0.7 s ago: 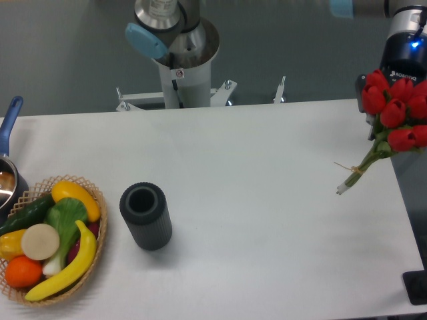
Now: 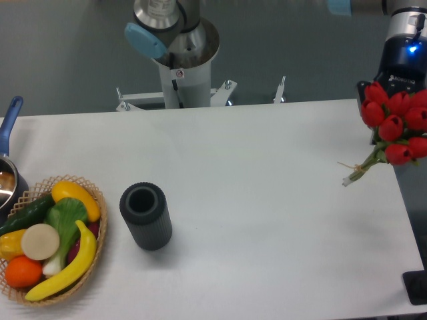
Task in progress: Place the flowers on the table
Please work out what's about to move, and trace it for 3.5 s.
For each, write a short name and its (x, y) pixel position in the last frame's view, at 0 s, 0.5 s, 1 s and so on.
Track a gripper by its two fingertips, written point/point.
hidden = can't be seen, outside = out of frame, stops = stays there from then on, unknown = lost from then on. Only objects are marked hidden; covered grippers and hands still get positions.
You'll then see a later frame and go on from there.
red tulip bouquet: (392, 133) (365, 161) (338, 190) (315, 200) (297, 209) (286, 220) (285, 224) (285, 224)
gripper: (395, 147)/(373, 142) (373, 169)/(352, 165) (346, 185)/(327, 181) (326, 190)/(309, 185) (312, 197)/(296, 191) (297, 208)/(283, 201) (312, 211)/(278, 196) (367, 164)/(324, 157)

